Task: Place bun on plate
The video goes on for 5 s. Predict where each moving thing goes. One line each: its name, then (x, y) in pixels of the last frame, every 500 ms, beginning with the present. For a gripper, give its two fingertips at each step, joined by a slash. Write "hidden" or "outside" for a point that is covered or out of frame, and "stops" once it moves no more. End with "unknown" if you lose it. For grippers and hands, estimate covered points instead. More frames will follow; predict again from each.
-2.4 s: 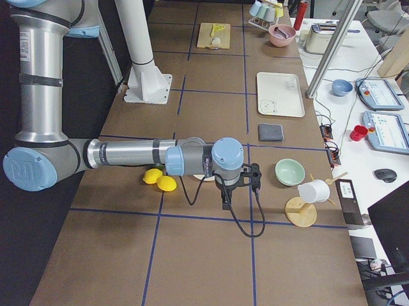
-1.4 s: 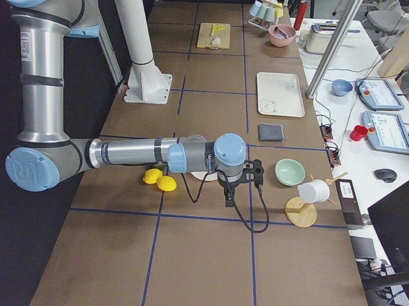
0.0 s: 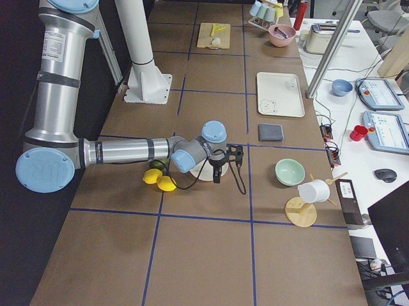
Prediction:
round cream plate: (209, 167) (209, 166) (210, 164) (211, 162) (213, 159) (215, 152) (219, 129) (224, 106) (227, 86) (224, 88) (222, 89)
robot's right gripper: (220, 163)/(219, 180) (211, 169)/(209, 186) (206, 172)/(205, 187) (205, 176)/(204, 187) (205, 180)/(205, 183) (212, 167)/(212, 168) (229, 134)/(229, 135) (228, 105)/(228, 106) (222, 96)/(222, 96) (219, 97)/(219, 98) (220, 93)/(219, 99)

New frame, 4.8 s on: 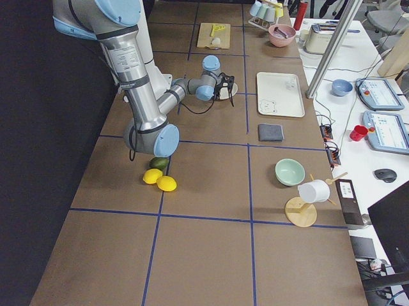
robot's left gripper: outside/(230, 1) (230, 2)/(231, 7) (227, 16)/(228, 22) (223, 28)/(224, 34) (220, 32)/(221, 39) (217, 35)/(217, 42) (216, 37)/(216, 43) stops
robot's right gripper: (219, 96)/(218, 98) (226, 87)/(223, 98) (232, 84)/(229, 98) (236, 91)/(236, 105) (238, 101)/(238, 115) (238, 107)/(239, 122) (239, 109)/(239, 124) (239, 109)/(240, 125) (239, 109)/(240, 125) (239, 110)/(240, 125) (238, 123)/(239, 140)

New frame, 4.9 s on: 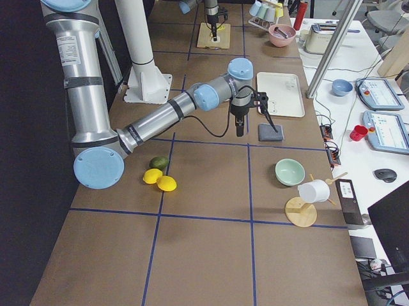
small white bun: (215, 40) (217, 53) (216, 70) (216, 85) (217, 88) stops
robot's left gripper: (215, 39)/(215, 41) (217, 50)/(217, 52) (216, 73)/(216, 76) (217, 85)/(217, 87) (218, 87)/(219, 90) (218, 83)/(219, 91) (221, 70)/(221, 79) (228, 41)/(226, 49) (237, 16)/(235, 23) outside/(238, 1) outside
robot's right gripper: (239, 119)/(240, 135) (225, 155)/(228, 175) (211, 183)/(212, 205) (210, 186)/(211, 208) (210, 185)/(212, 207) (211, 185)/(212, 207) (210, 185)/(212, 207) (212, 183)/(213, 205) (220, 180)/(222, 202) stops

